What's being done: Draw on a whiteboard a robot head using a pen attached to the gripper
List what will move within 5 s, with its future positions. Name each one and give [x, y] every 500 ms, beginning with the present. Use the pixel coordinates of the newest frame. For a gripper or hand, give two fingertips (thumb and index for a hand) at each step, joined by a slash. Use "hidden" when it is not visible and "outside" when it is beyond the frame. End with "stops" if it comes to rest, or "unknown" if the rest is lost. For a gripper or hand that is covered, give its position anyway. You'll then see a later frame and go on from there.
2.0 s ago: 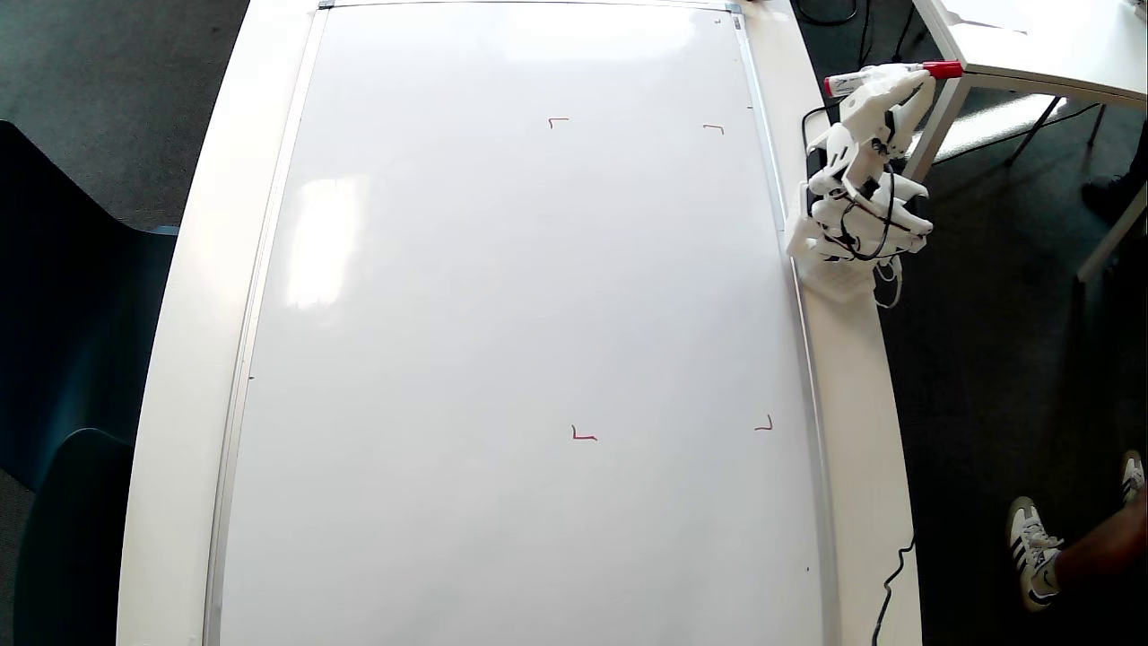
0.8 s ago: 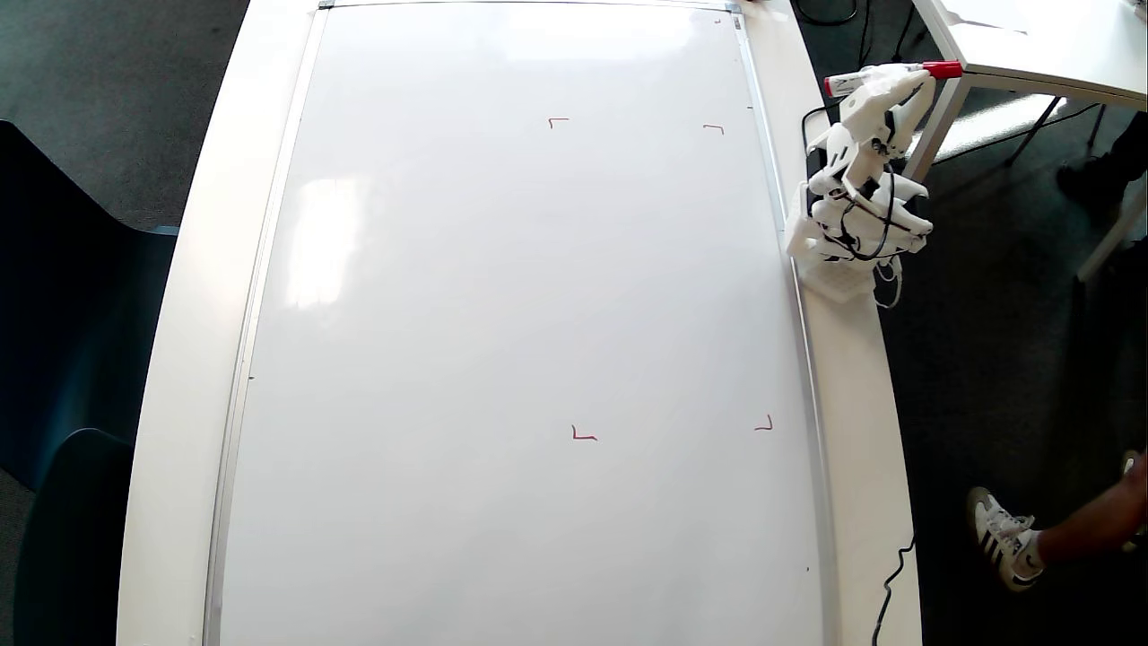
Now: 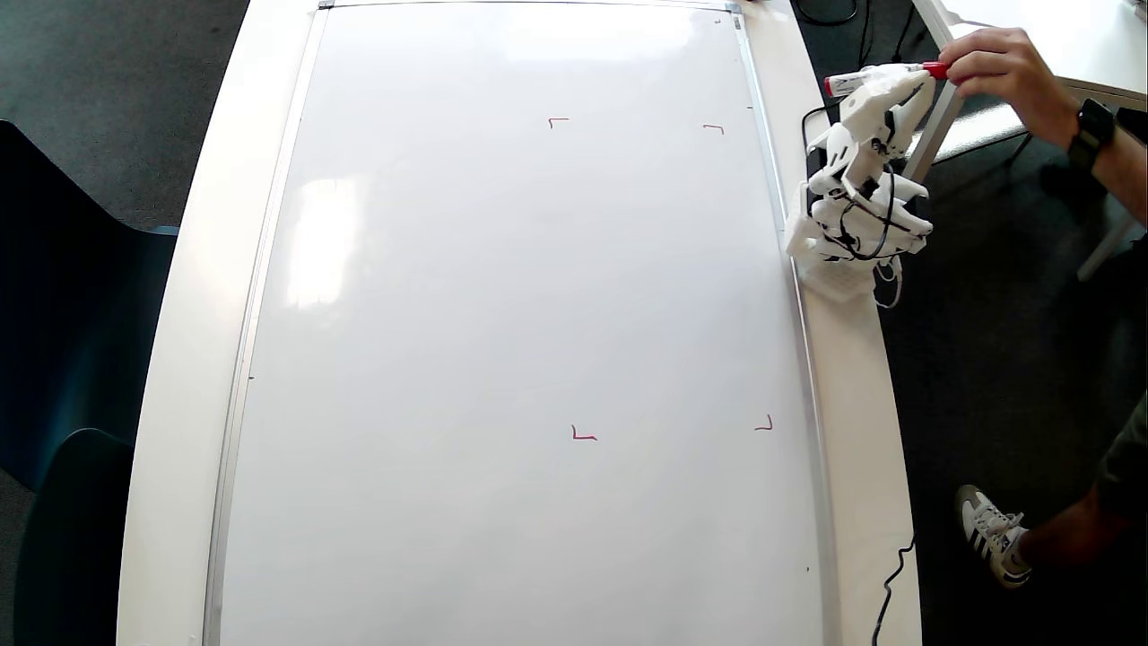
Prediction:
white marker pen with red end: [884, 79] [884, 79] [884, 79] [884, 79] [884, 67] [851, 52] [768, 35] [691, 64] [659, 154] [671, 217] [671, 252]
red marker cap: [944, 70] [1101, 65] hidden hidden hidden hidden hidden hidden hidden hidden hidden
human hand: [949, 75]/[940, 61] [1100, 74]/[1098, 57] outside outside outside outside outside outside outside outside outside
gripper: [925, 73]/[925, 73] [925, 73]/[925, 73] [925, 73]/[925, 73] [925, 73]/[925, 73] [924, 72]/[924, 72] [901, 16]/[901, 16] outside [624, 45]/[624, 45] [611, 197]/[611, 197] [632, 263]/[632, 263] [635, 308]/[635, 308]

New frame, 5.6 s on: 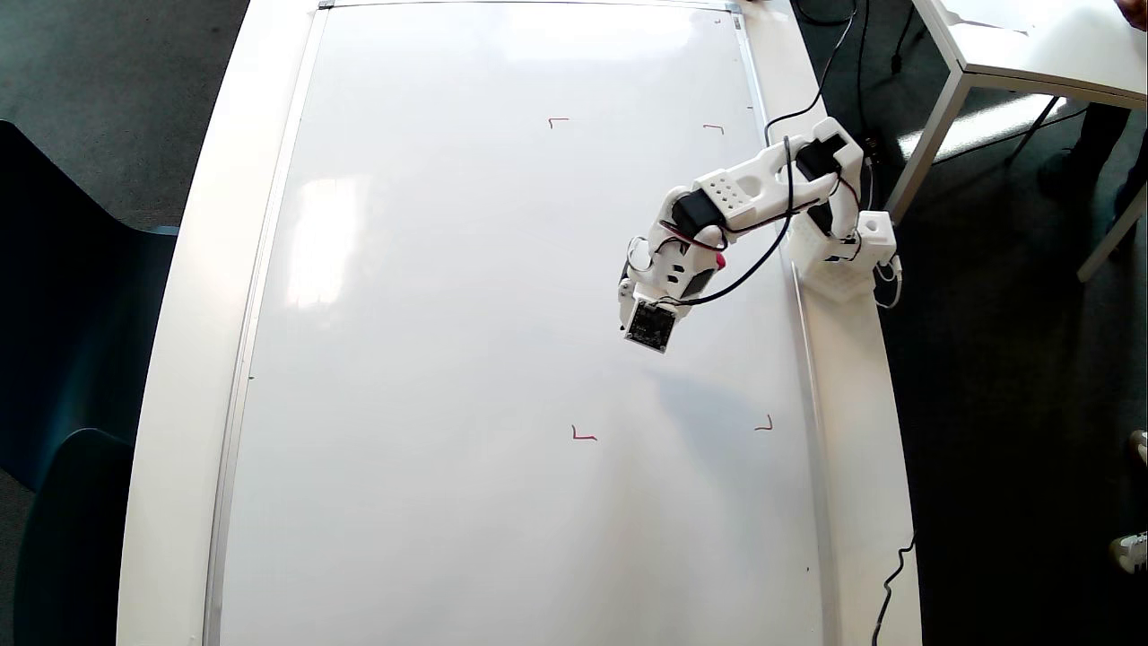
white marker pen with red end: [671, 294] [668, 302] [674, 282] [669, 276] [652, 305] [648, 316] [649, 319] [658, 318] [685, 313] [719, 305] [741, 293]
gripper: [624, 337]/[624, 337] [620, 345]/[620, 345] [641, 327]/[641, 327] [634, 305]/[634, 305] [602, 342]/[602, 342] [602, 356]/[602, 356] [605, 360]/[605, 360] [612, 360]/[612, 360] [649, 350]/[649, 350] [690, 343]/[690, 343] [709, 331]/[709, 331]

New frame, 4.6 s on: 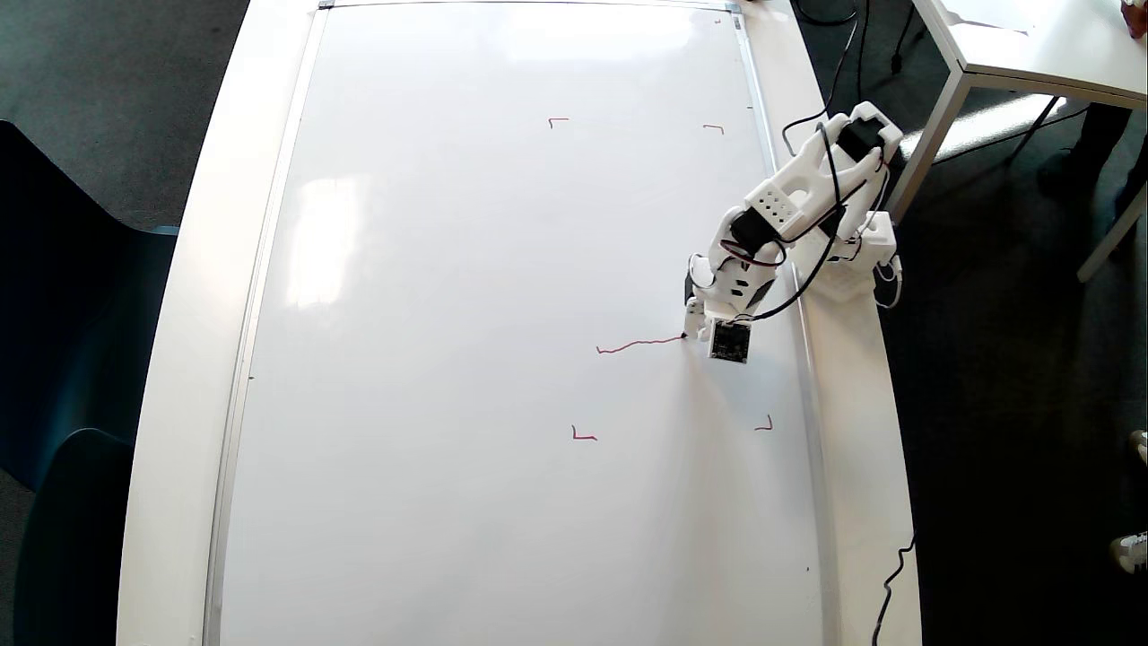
white marker pen with red end: [726, 303] [741, 289] [743, 269] [732, 217] [730, 191] [732, 183] [735, 176] [731, 172] [725, 170] [705, 169] [661, 173]
gripper: [694, 341]/[694, 341] [712, 329]/[712, 329] [702, 305]/[702, 305] [689, 245]/[689, 245] [694, 199]/[694, 199] [681, 184]/[681, 184] [687, 190]/[687, 190] [692, 188]/[692, 188] [692, 192]/[692, 192] [657, 183]/[657, 183] [609, 185]/[609, 185]

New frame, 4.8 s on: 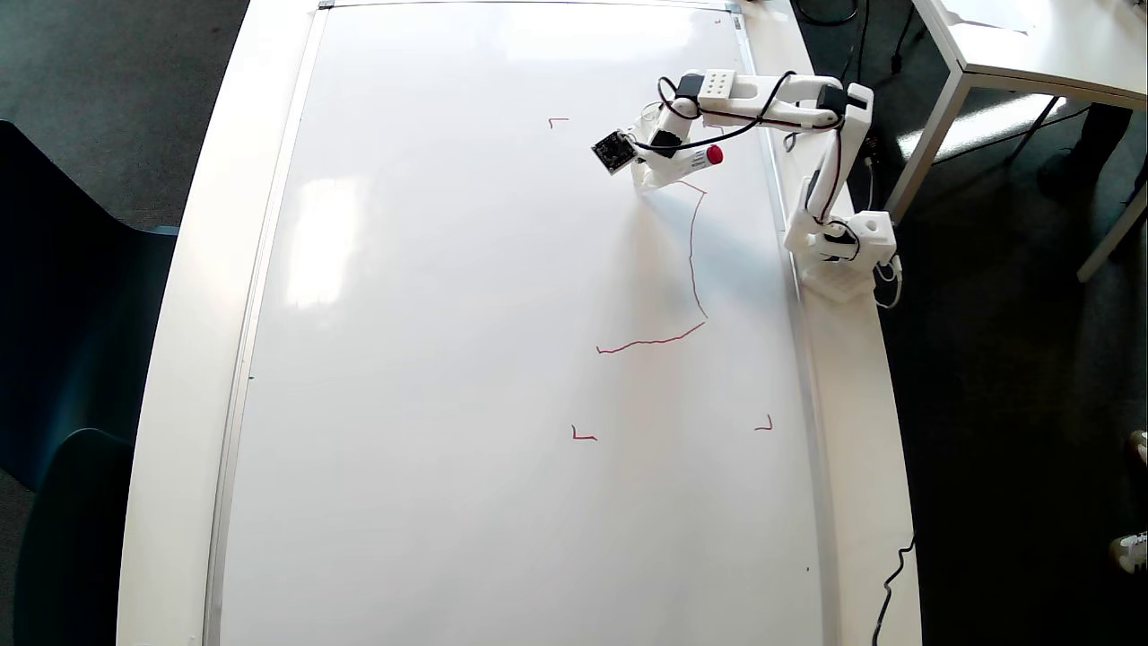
white marker pen with red end: [680, 170] [633, 176] [621, 212] [626, 264] [637, 301] [646, 318] [655, 305] [655, 293] [669, 289] [685, 281] [678, 257]
gripper: [627, 185]/[627, 185] [583, 192]/[583, 192] [573, 239]/[573, 239] [584, 299]/[584, 299] [596, 341]/[596, 341] [605, 357]/[605, 357] [611, 343]/[611, 343] [612, 333]/[612, 333] [625, 329]/[625, 329] [651, 319]/[651, 319] [640, 292]/[640, 292]

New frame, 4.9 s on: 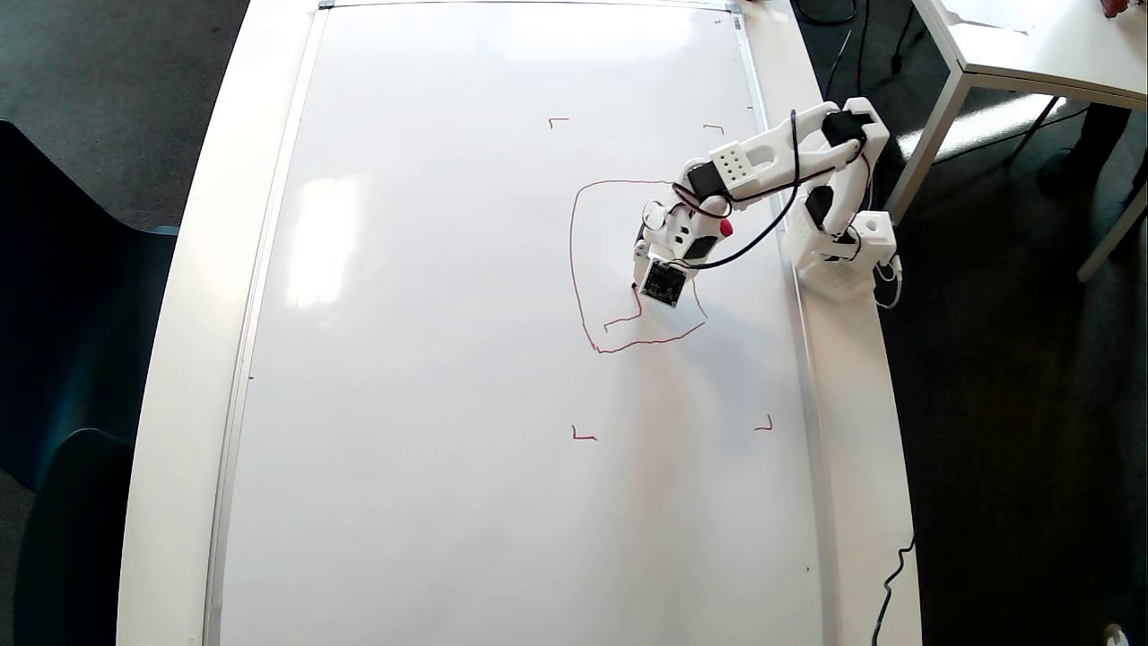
white marker pen with red end: [682, 257] [662, 260] [664, 285] [664, 291] [673, 237] [673, 215] [668, 219] [658, 219] [658, 221] [683, 219] [683, 207]
gripper: [641, 293]/[641, 293] [616, 297]/[616, 297] [620, 324]/[620, 324] [620, 329]/[620, 329] [619, 269]/[619, 269] [616, 242]/[616, 242] [620, 247]/[620, 247] [608, 247]/[608, 247] [611, 249]/[611, 249] [640, 249]/[640, 249] [640, 229]/[640, 229]

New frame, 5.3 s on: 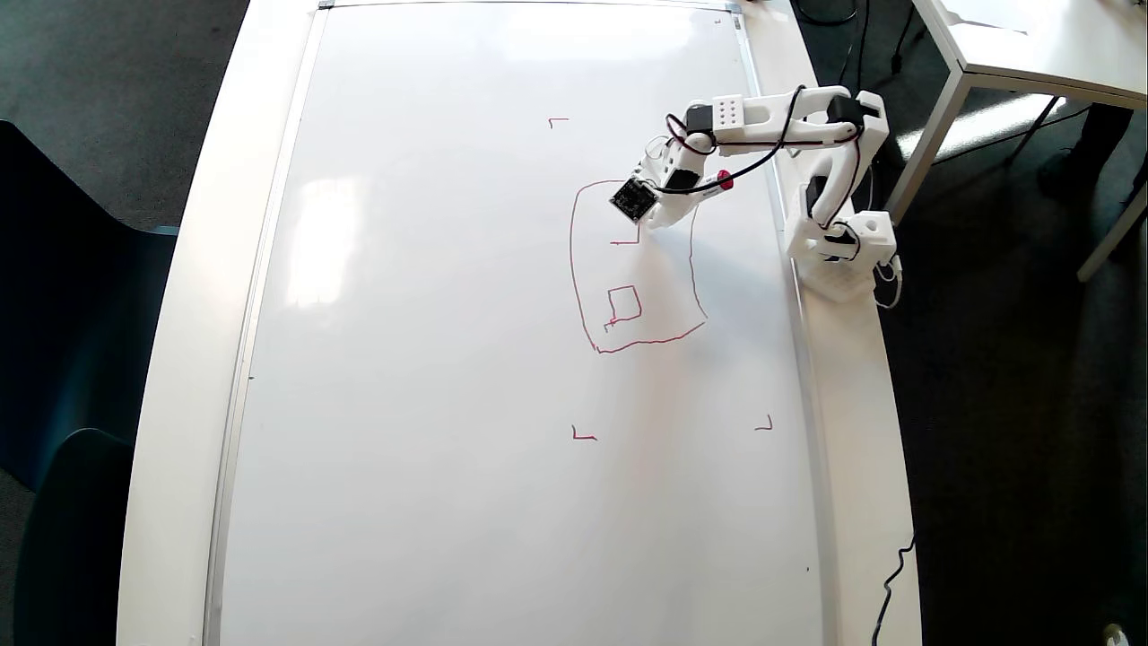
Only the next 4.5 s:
white marker pen with red end: [683, 199] [669, 203] [660, 210] [659, 217] [667, 227] [683, 244] [689, 247] [693, 246] [699, 236] [704, 224]
gripper: [640, 224]/[640, 224] [623, 220]/[623, 220] [609, 234]/[609, 234] [608, 247]/[608, 247] [616, 259]/[616, 259] [638, 281]/[638, 281] [648, 285]/[648, 285] [657, 284]/[657, 284] [674, 277]/[674, 277] [669, 251]/[669, 251]

